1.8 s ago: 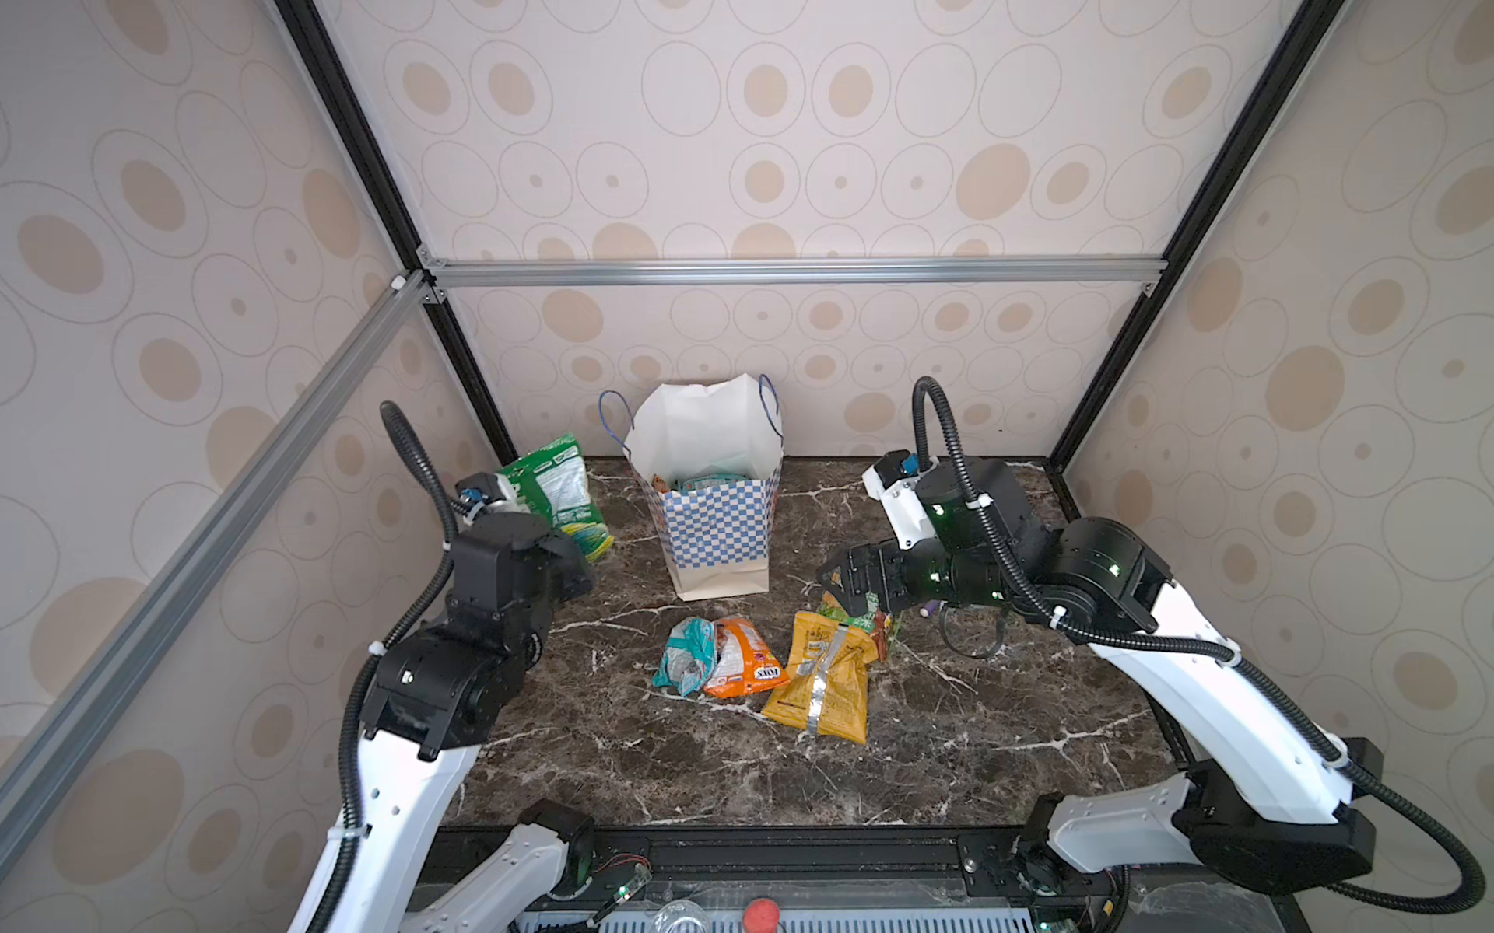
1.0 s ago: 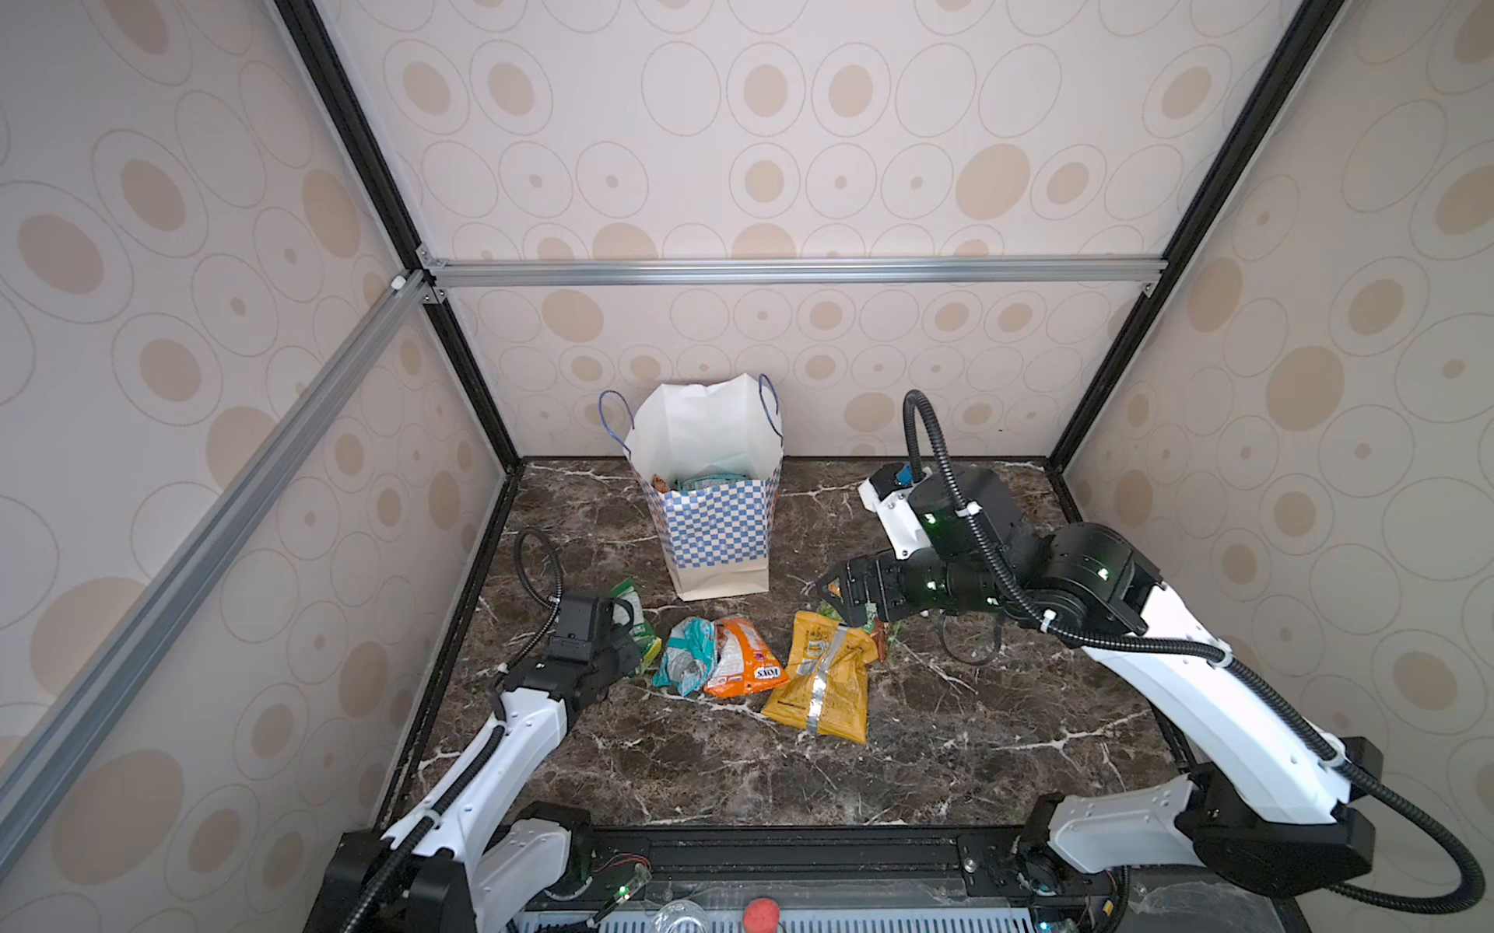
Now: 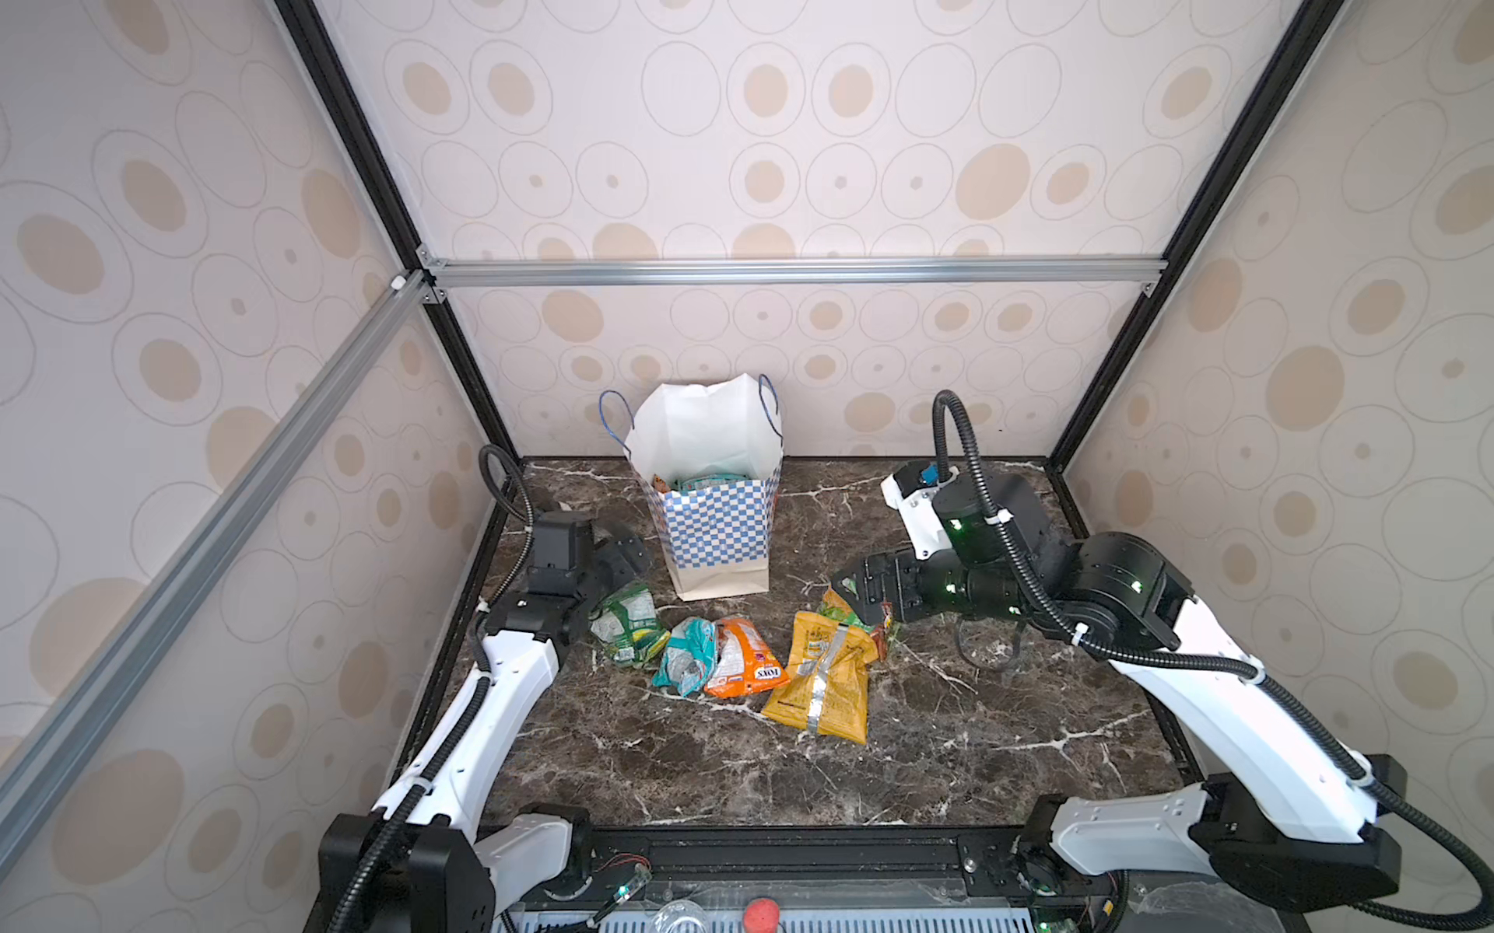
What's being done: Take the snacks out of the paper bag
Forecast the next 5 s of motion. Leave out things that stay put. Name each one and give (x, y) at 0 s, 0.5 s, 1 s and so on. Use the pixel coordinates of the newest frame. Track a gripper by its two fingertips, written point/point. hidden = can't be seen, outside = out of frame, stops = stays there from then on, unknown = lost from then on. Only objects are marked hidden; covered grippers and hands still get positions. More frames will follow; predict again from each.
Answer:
left gripper: (623, 529)/(651, 564) (621, 414)/(652, 454) (696, 362)/(721, 407) (727, 411)/(748, 452) (712, 450)/(736, 480) (711, 475)/(738, 495) (714, 485)/(740, 504) (724, 487)/(733, 494) (724, 480)/(733, 487) (724, 445)/(733, 452) (718, 419)/(727, 426)

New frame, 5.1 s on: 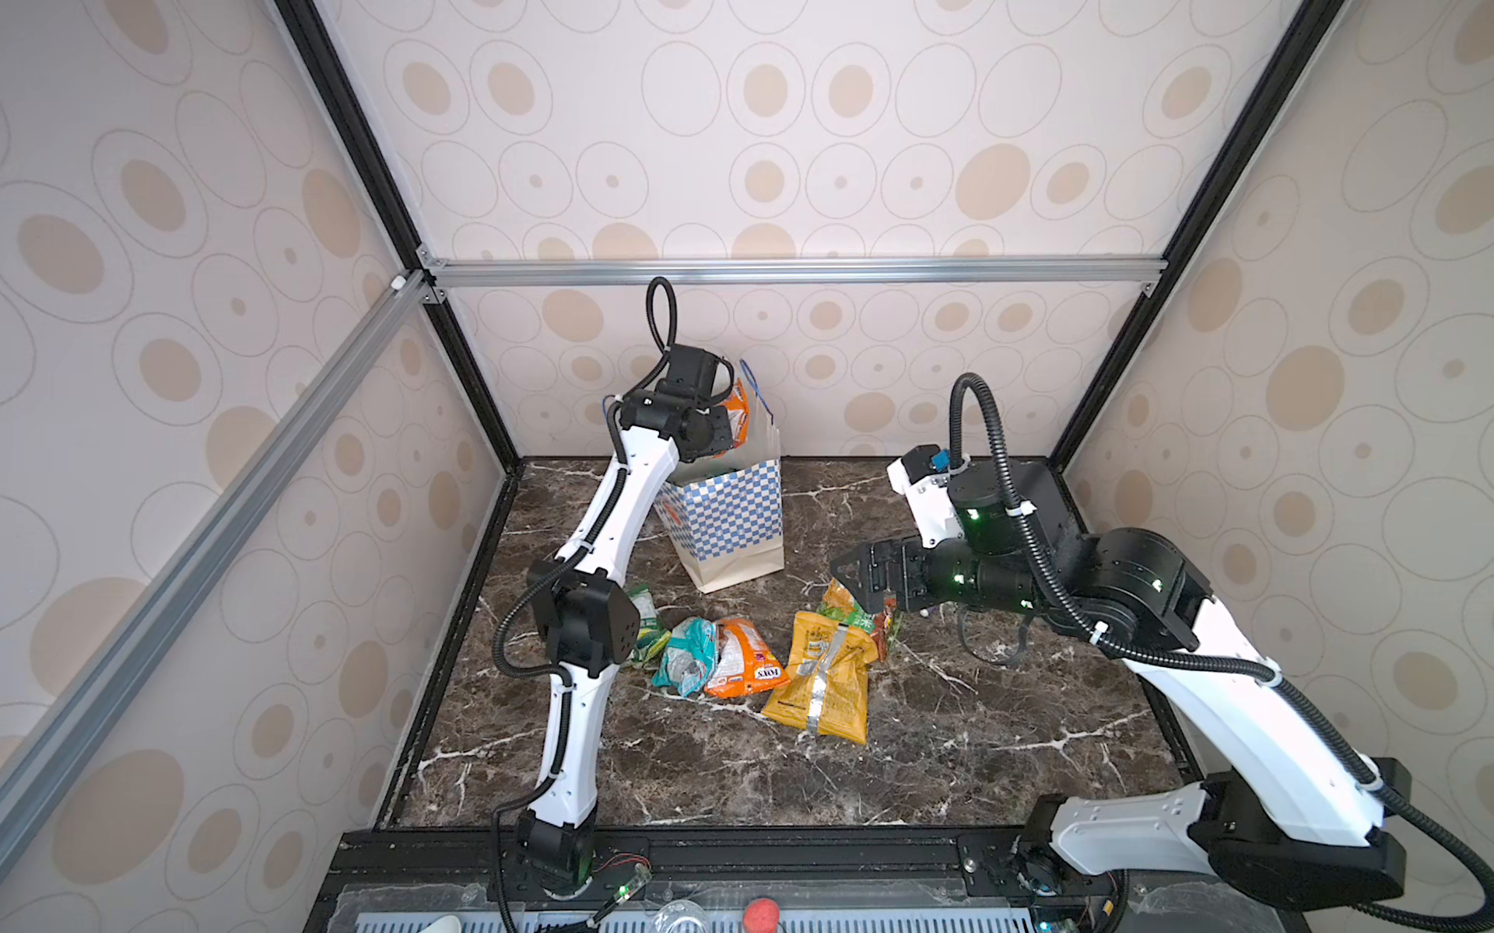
orange snack packet: (728, 413) (710, 359) (748, 352) (873, 473) (934, 612) (930, 644) stops
left gripper: (717, 415)/(726, 422) (698, 371)/(707, 380) (738, 370)/(747, 379) (862, 483)/(871, 493) (933, 604)/(941, 614) (932, 633)/(943, 645) (881, 564)/(894, 585) (818, 471)/(834, 502) (755, 378)/(773, 420) (714, 391)/(733, 428) (707, 421)/(728, 451)
right gripper: (829, 562)/(838, 592) (833, 562)/(843, 592) (867, 567)/(875, 597) (937, 606)/(943, 637) (996, 655)/(1001, 687) (1001, 685)/(1005, 715) (965, 651)/(970, 682) (919, 602)/(925, 633) (873, 553)/(880, 584) (854, 536)/(861, 568) (854, 537)/(861, 570)

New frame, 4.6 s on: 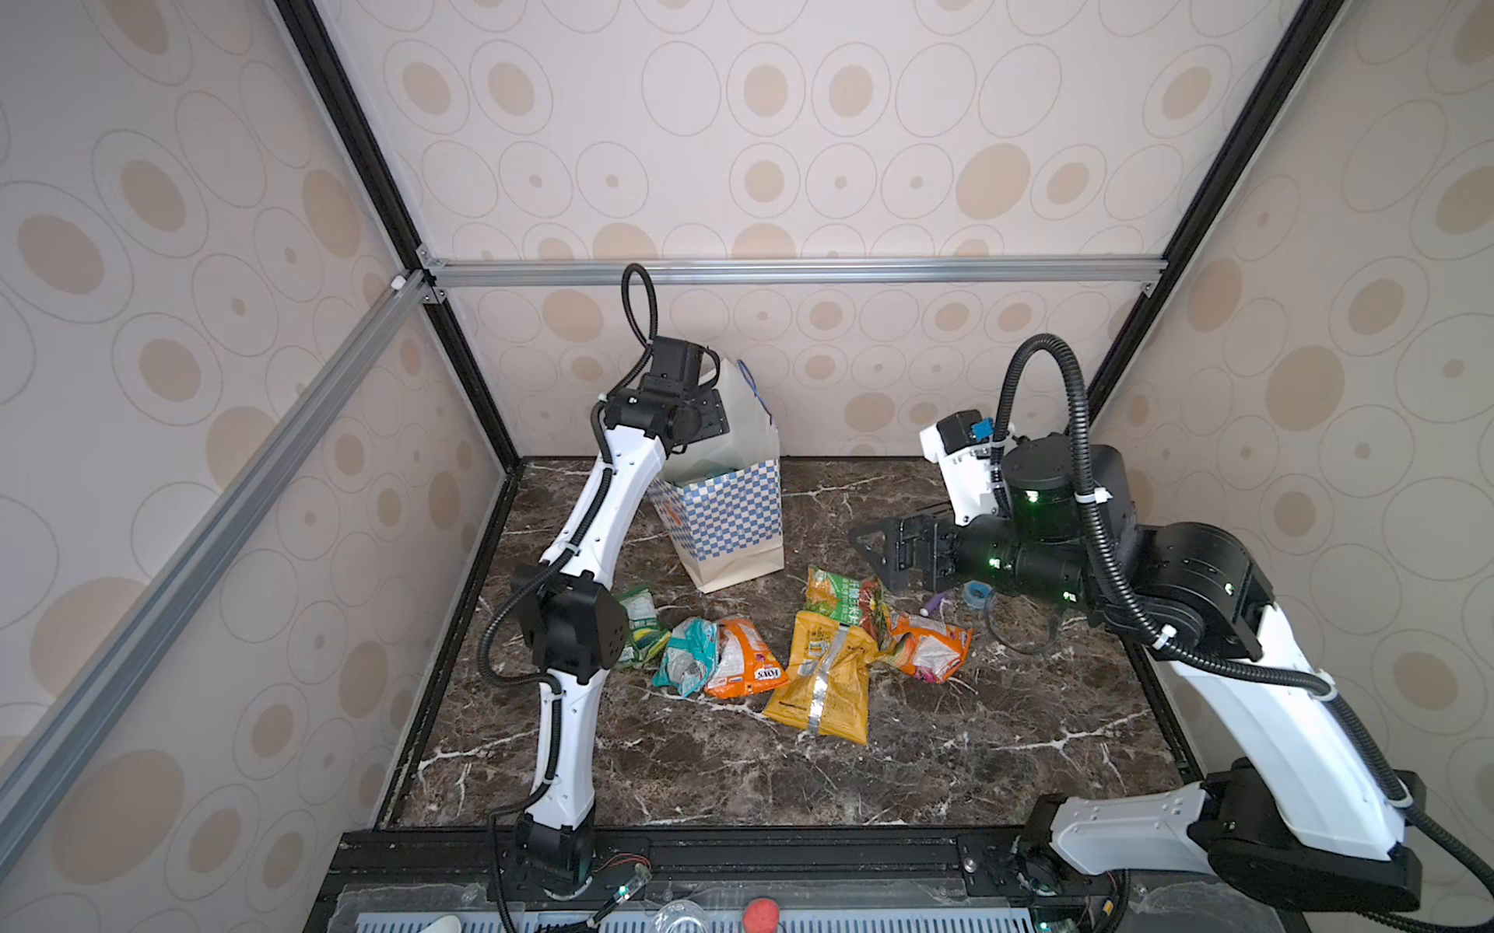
left gripper: (707, 399)/(726, 434) (706, 427)/(728, 455) (705, 455)/(730, 477) (706, 472)/(731, 490) (709, 479)/(729, 495) (713, 479)/(722, 486) (705, 453)/(715, 460) (693, 396)/(705, 405) (696, 397)/(714, 432) (700, 425)/(721, 455) (696, 443)/(719, 469)

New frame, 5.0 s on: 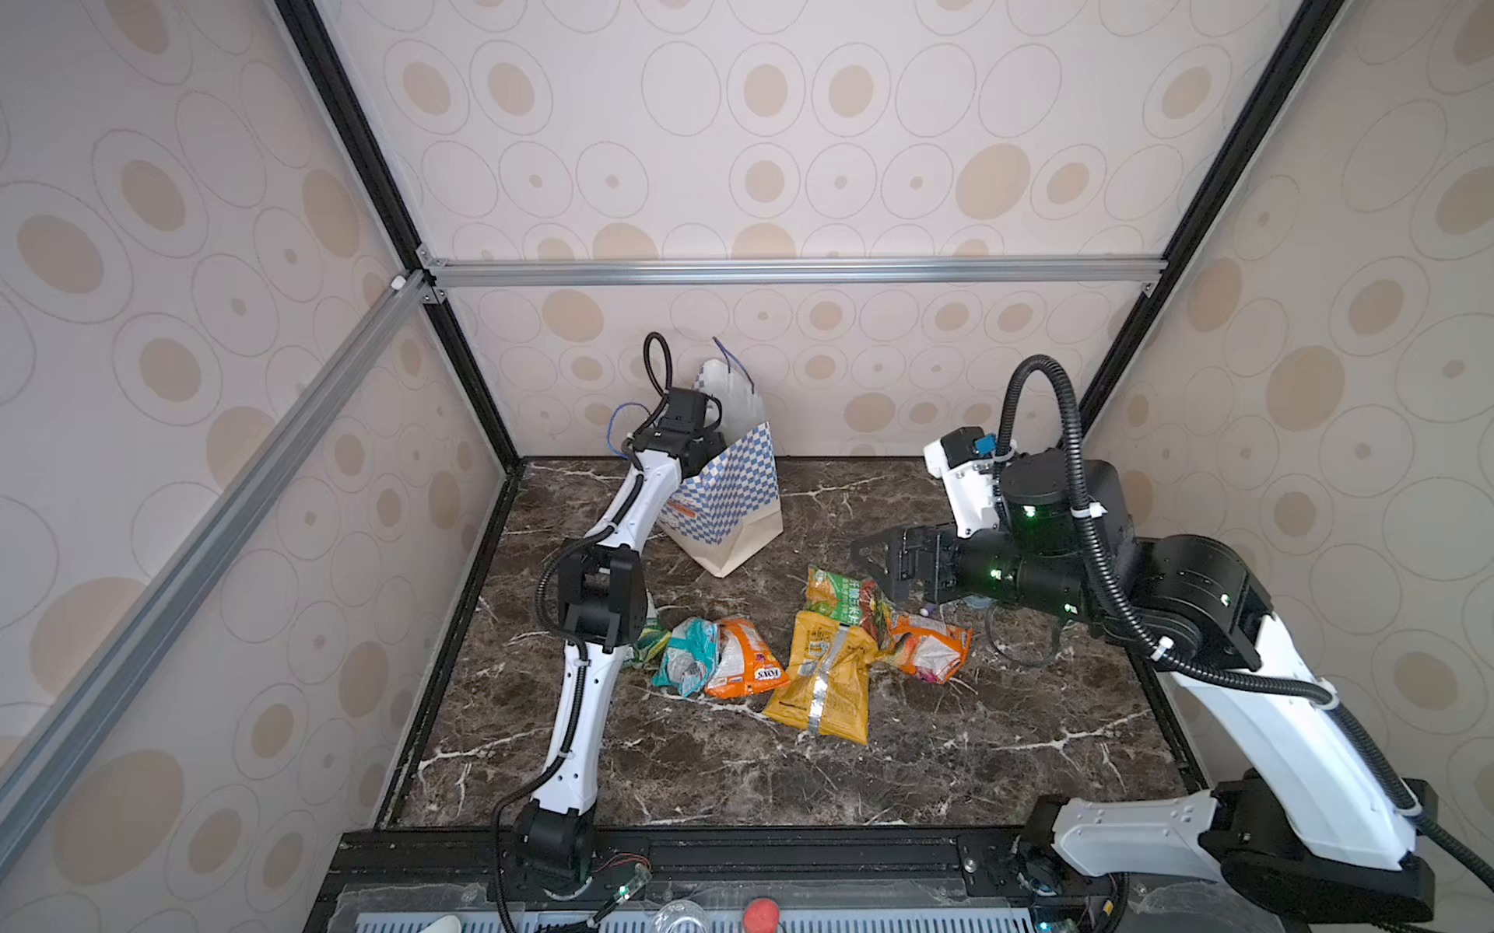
left gripper: (696, 443)/(719, 469) (694, 443)/(717, 468) (692, 443)/(714, 467) (690, 446)/(711, 469) (688, 459)/(707, 479) (688, 470)/(703, 484) (693, 470)/(702, 477) (696, 449)/(706, 458) (698, 418)/(710, 434) (700, 399)/(717, 434) (699, 428)/(718, 457)

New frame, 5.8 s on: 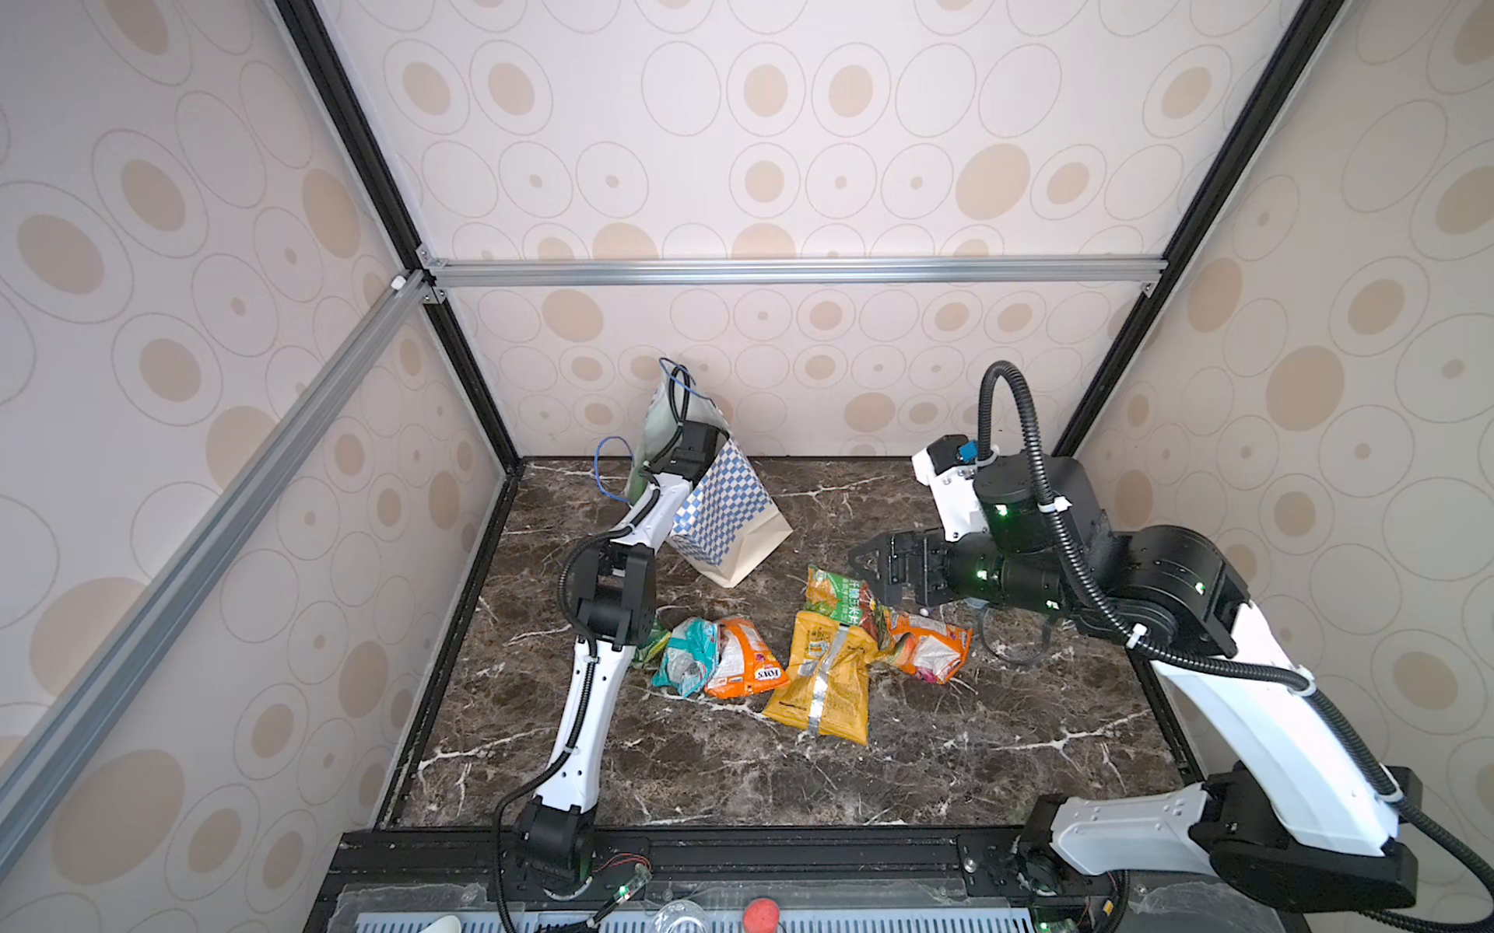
teal snack packet: hidden hidden hidden hidden (684, 480) (689, 448) (679, 408) (642, 327) (606, 527) (635, 675) (637, 695)
left gripper: (696, 473)/(719, 494) (696, 477)/(714, 493) (698, 481)/(707, 488) (694, 470)/(703, 477) (686, 455)/(696, 462) (691, 427)/(700, 434) (679, 387)/(689, 394) (630, 322)/(642, 334) (598, 519)/(610, 529) (625, 657)/(638, 668) (621, 636)/(640, 656)

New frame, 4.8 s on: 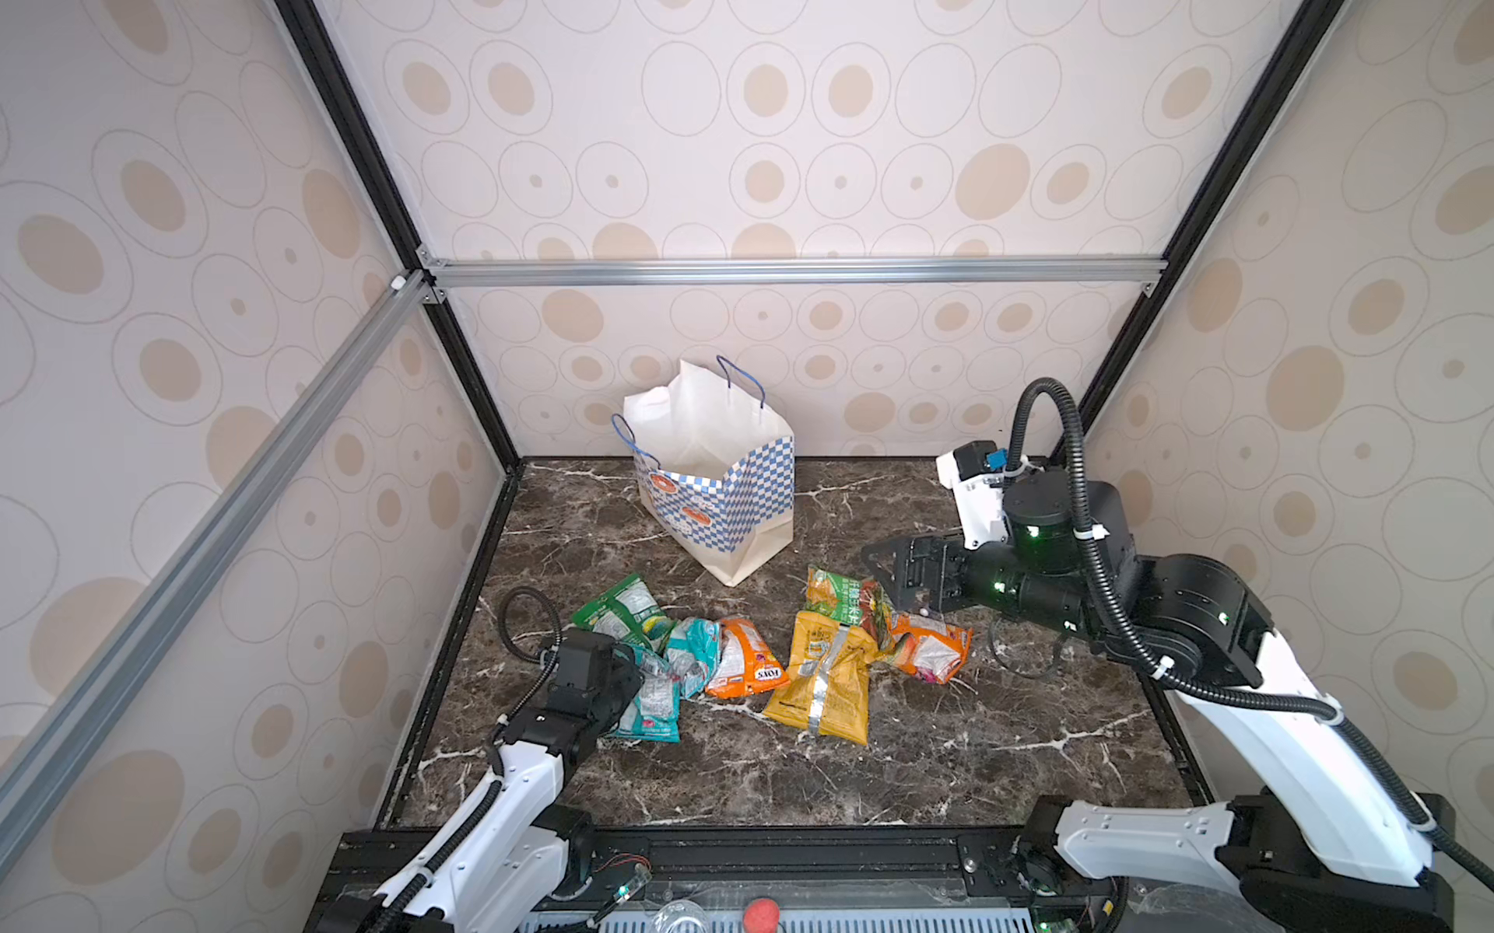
left gripper: (628, 674)/(642, 688) (610, 579)/(636, 608) (613, 392)/(643, 435) (651, 338)/(677, 383) (708, 388)/(729, 428) (727, 429)/(753, 451) (720, 455)/(746, 473) (725, 480)/(748, 499) (719, 478)/(744, 497) (715, 476)/(740, 495) (726, 494)/(749, 513)
right gripper: (861, 550)/(868, 583) (859, 550)/(866, 583) (862, 549)/(869, 582) (873, 550)/(880, 583) (888, 554)/(895, 586) stops

